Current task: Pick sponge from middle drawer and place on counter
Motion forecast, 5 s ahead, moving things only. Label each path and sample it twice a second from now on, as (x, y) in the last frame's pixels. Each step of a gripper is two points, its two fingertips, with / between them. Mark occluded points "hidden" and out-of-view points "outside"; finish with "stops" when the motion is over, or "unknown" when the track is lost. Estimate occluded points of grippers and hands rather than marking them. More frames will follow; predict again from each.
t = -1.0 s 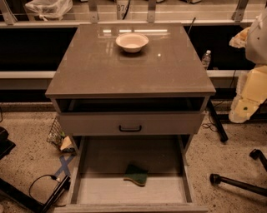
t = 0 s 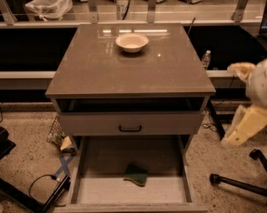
white gripper with yellow fingers: (224, 144)/(228, 69) (219, 156)/(226, 86) (216, 159)/(225, 92) (190, 164)/(208, 102) (164, 169)/(187, 117) (137, 174)/(163, 134) (130, 171)/(159, 137) (132, 181)/(157, 147) (136, 193)/(157, 158) (133, 194)/(151, 159) (127, 195)/(142, 158)

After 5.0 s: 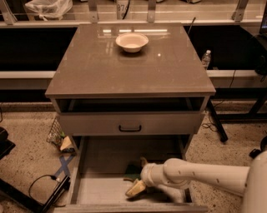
green and yellow sponge: (136, 175) (134, 176) (134, 173) (135, 168) (141, 156) (155, 133) (166, 110) (161, 88) (137, 65) (114, 61) (90, 56)
white gripper with yellow fingers: (127, 195)/(142, 158) (125, 188)/(137, 161) (125, 181)/(135, 160) (126, 174)/(134, 156) (131, 160)/(139, 144) (144, 137)/(152, 121) (153, 112)/(163, 98) (147, 89)/(158, 75) (125, 68)/(136, 52) (102, 64)/(111, 47) (78, 61)/(86, 43)

